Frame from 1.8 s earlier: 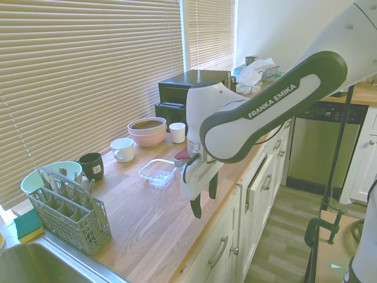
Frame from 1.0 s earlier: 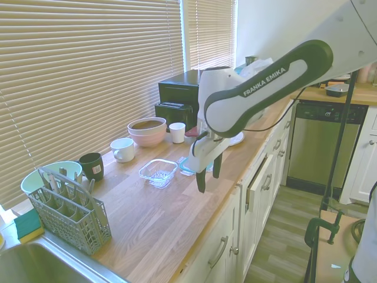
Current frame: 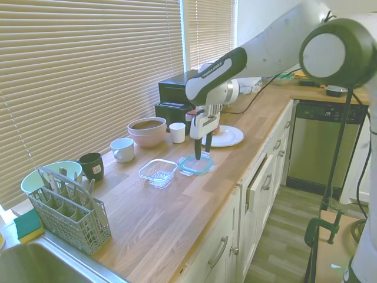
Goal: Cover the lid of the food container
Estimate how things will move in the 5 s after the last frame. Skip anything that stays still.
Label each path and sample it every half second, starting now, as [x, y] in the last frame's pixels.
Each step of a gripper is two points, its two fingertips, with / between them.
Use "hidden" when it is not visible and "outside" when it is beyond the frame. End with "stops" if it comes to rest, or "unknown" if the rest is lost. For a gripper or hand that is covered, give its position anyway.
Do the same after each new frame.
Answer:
clear lid with teal rim: [196, 164] [196, 164] [196, 164] [195, 165] [195, 166] [194, 167] [193, 169] [193, 170] [192, 171] [191, 169] [191, 162]
gripper: [206, 152]/[198, 158] [207, 148]/[200, 154] [204, 153]/[197, 158] [202, 155]/[195, 159] [203, 157]/[195, 160] [203, 158]/[195, 161] [203, 160]/[197, 162] [203, 162]/[199, 163] [201, 163]/[201, 163] [197, 156]/[197, 156] [198, 145]/[198, 145]

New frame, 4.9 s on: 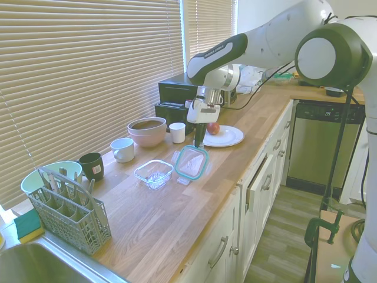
clear lid with teal rim: [191, 163] [193, 157] [189, 152] [182, 147] [175, 143] [167, 144] [163, 152] [158, 155] [154, 159] [151, 163] [150, 166]
gripper: [198, 146]/[198, 146] [197, 139]/[197, 139] [191, 132]/[191, 132] [183, 127]/[183, 127] [173, 126]/[173, 126] [163, 128]/[163, 128] [155, 137]/[155, 137] [148, 143]/[148, 143] [142, 148]/[142, 148] [136, 156]/[136, 156] [132, 164]/[132, 164]

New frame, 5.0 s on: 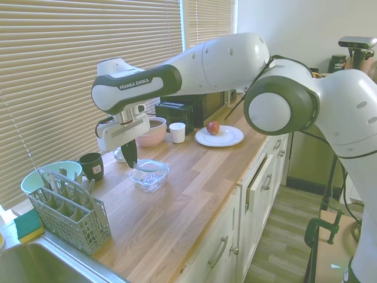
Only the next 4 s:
gripper: [132, 164]/[132, 164] [133, 167]/[133, 167] [134, 170]/[134, 170] [134, 173]/[134, 173] [132, 173]/[132, 173] [136, 171]/[136, 171] [137, 170]/[136, 171] [137, 153]/[130, 157] [157, 141]/[144, 149]

